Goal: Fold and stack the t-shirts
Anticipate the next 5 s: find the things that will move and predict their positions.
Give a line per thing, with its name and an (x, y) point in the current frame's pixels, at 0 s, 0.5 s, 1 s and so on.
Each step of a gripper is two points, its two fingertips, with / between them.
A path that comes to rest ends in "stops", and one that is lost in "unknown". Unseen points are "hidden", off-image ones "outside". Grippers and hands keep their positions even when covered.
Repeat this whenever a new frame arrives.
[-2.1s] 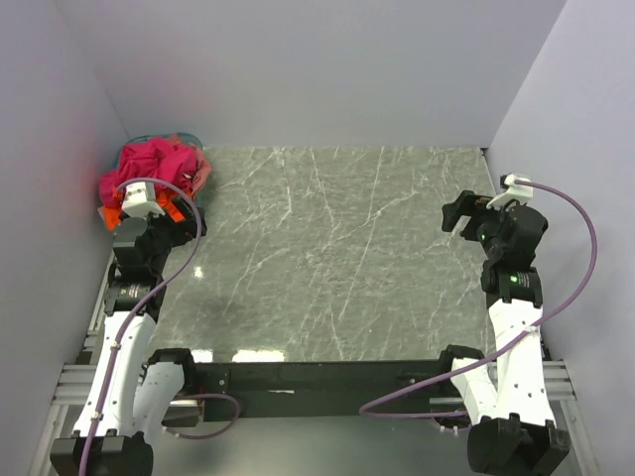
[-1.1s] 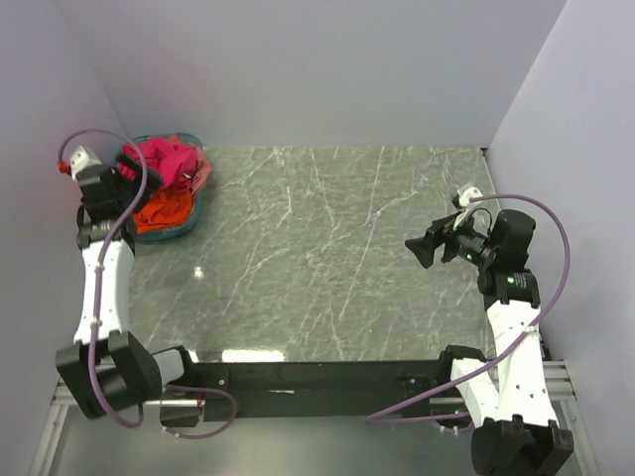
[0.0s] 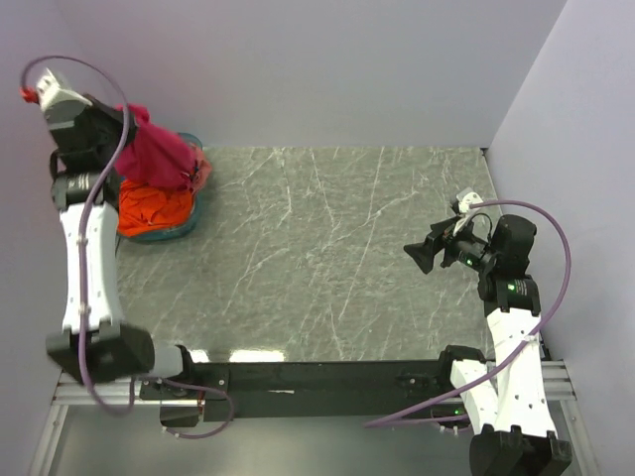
crimson t-shirt: (149, 155) (228, 178) (327, 211) (330, 232) (332, 243) stops
robot's left gripper: (132, 113)/(132, 113) (222, 63)/(222, 63) (312, 158)/(312, 158) (329, 186)/(337, 187) (268, 178)/(300, 184) (276, 245)/(295, 250) (295, 255)/(311, 258) (307, 259)/(307, 259) (305, 226)/(305, 226) (303, 229)/(303, 229) (292, 218)/(292, 218)
robot's right gripper: (405, 245)/(429, 226) (406, 244)/(431, 226) (407, 243)/(432, 226) (407, 243)/(432, 226) (403, 248)/(425, 230) (381, 253)/(396, 236) (379, 256)/(394, 244) (376, 255)/(391, 247) (372, 250)/(383, 248) (366, 251)/(376, 249) (375, 240)/(375, 240)

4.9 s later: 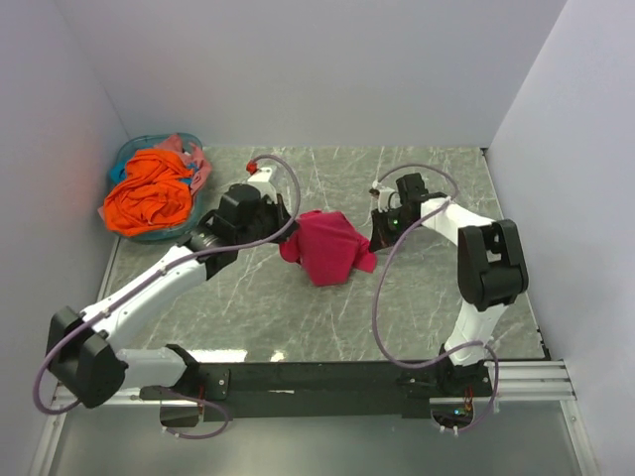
crimson t-shirt: (327, 246) (332, 231) (315, 262) (330, 232) (372, 199) (362, 236) (359, 245) stops
robot's left gripper: (298, 225)/(298, 225) (259, 194)/(259, 194) (246, 203)/(246, 203) (279, 167)/(279, 167) (314, 107)/(314, 107) (256, 234)/(281, 227) (235, 212)/(265, 205) (227, 212)/(257, 204) (224, 212)/(255, 205) (226, 209)/(256, 203) (227, 208)/(257, 203)
robot's right gripper: (370, 250)/(370, 250) (416, 205)/(416, 205) (445, 223)/(445, 223) (434, 185)/(434, 185) (472, 158)/(472, 158) (391, 273)/(397, 254) (387, 266)/(398, 241) (387, 264)/(398, 239) (388, 265)/(400, 240) (404, 264)/(418, 239) (412, 252)/(430, 231)

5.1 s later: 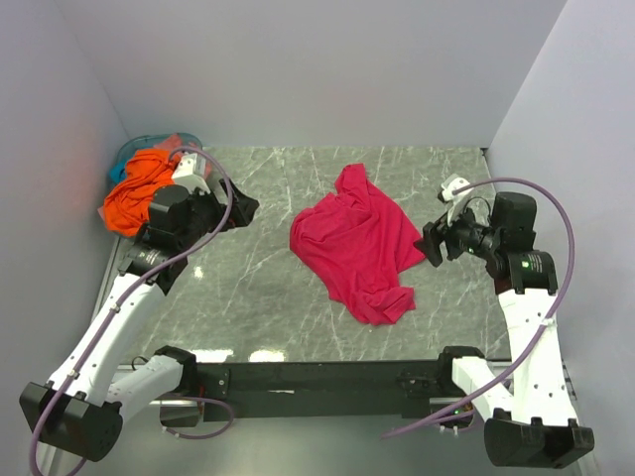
robot's left gripper: (226, 206)/(257, 202) (223, 202)/(253, 197) (221, 204)/(251, 199) (224, 207)/(253, 203) (229, 211)/(257, 209) (232, 216)/(259, 214) (274, 225)/(298, 220) (284, 253)/(303, 247) (316, 298)/(335, 300) (329, 295)/(344, 296) (330, 291)/(330, 291)
robot's right gripper: (415, 242)/(435, 223) (424, 234)/(448, 218) (428, 236)/(453, 221) (431, 242)/(455, 228) (432, 255)/(454, 243) (425, 261)/(445, 246) (423, 256)/(440, 244) (407, 230)/(420, 226) (419, 241)/(432, 237) (418, 249)/(431, 245) (422, 253)/(422, 253)

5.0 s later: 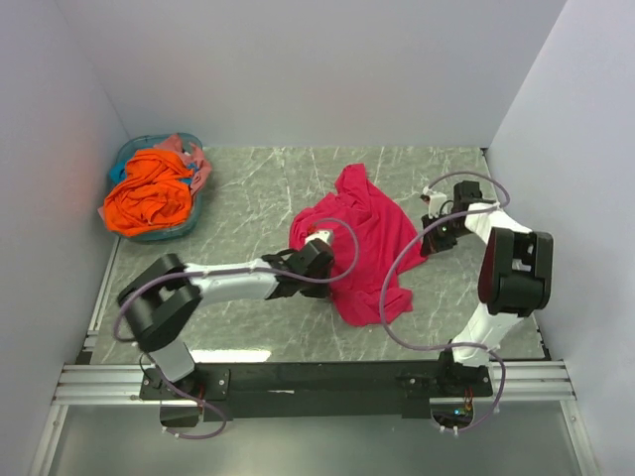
crimson t-shirt: (358, 245) (401, 233) (385, 264) (347, 270) (343, 272) (343, 272) (343, 272) (343, 272) (343, 272) (343, 269) (339, 260)
robot's left gripper: (330, 290)/(330, 290) (296, 238)/(296, 238) (267, 219)/(267, 219) (274, 216)/(286, 208) (274, 178)/(295, 173) (313, 255)/(332, 261) (318, 269)/(331, 275) (324, 273)/(326, 274) (331, 255)/(331, 255) (311, 202)/(311, 202) (302, 149)/(302, 149)
robot's right gripper: (422, 253)/(422, 253) (485, 189)/(485, 189) (506, 183)/(506, 183) (405, 182)/(411, 181) (413, 202)/(432, 195) (415, 241)/(430, 237) (414, 242)/(429, 238) (415, 241)/(429, 238) (415, 242)/(429, 239) (416, 238)/(431, 235) (424, 221)/(438, 223)

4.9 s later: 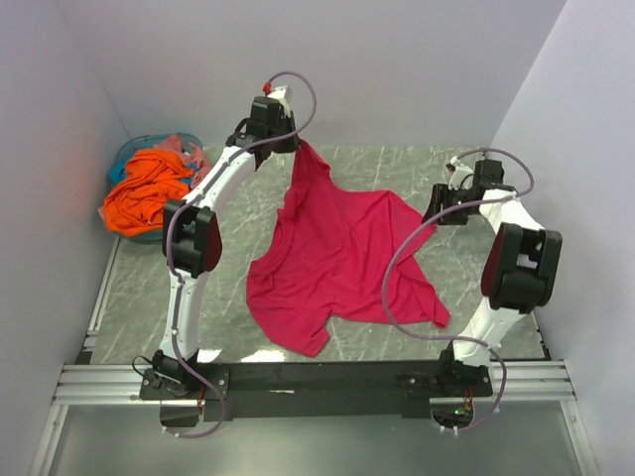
crimson t-shirt: (339, 260) (339, 260) (340, 258) (344, 244) (352, 222) (352, 230) stops
robot's left gripper: (302, 143)/(302, 143) (298, 150)/(298, 150) (296, 147)/(296, 147) (285, 132)/(285, 132) (268, 128)/(269, 128) (256, 130)/(272, 124) (264, 205)/(283, 200) (251, 276)/(271, 269) (261, 276)/(270, 271) (265, 270)/(268, 269) (265, 265)/(267, 264)
robot's right gripper: (423, 222)/(437, 223) (423, 218)/(436, 220) (430, 225)/(430, 225) (447, 185)/(447, 185) (450, 156)/(450, 156) (446, 156)/(463, 153) (424, 224)/(440, 210) (434, 271)/(446, 256) (437, 274)/(449, 263) (445, 279)/(457, 269) (448, 276)/(449, 275)

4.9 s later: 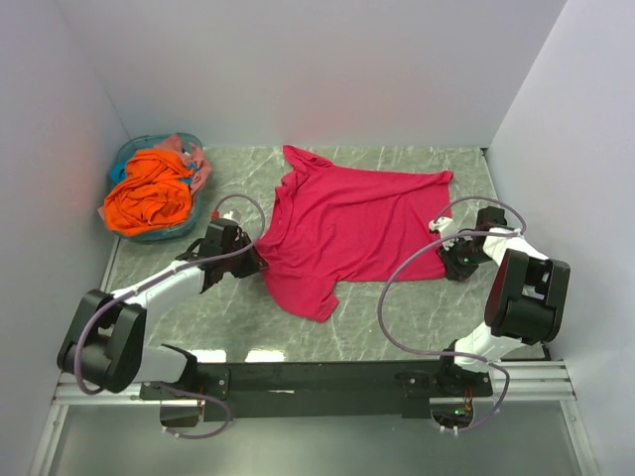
crimson t-shirt: (352, 230) (350, 228) (362, 210) (347, 241) (354, 142) (339, 200) (333, 235) stops
robot's left gripper: (265, 266)/(268, 265) (258, 250)/(259, 249) (215, 153)/(217, 154) (234, 123)/(234, 123) (236, 56)/(236, 56) (258, 211)/(259, 211) (259, 286)/(261, 284) (253, 248)/(256, 246) (278, 311)/(289, 305) (275, 319)/(290, 312) (278, 307)/(289, 301)
robot's right gripper: (447, 277)/(450, 274) (454, 258)/(454, 258) (512, 152)/(512, 152) (472, 140)/(472, 140) (506, 95)/(506, 95) (456, 218)/(456, 218) (443, 282)/(443, 282) (451, 262)/(451, 262) (445, 283)/(445, 283) stops

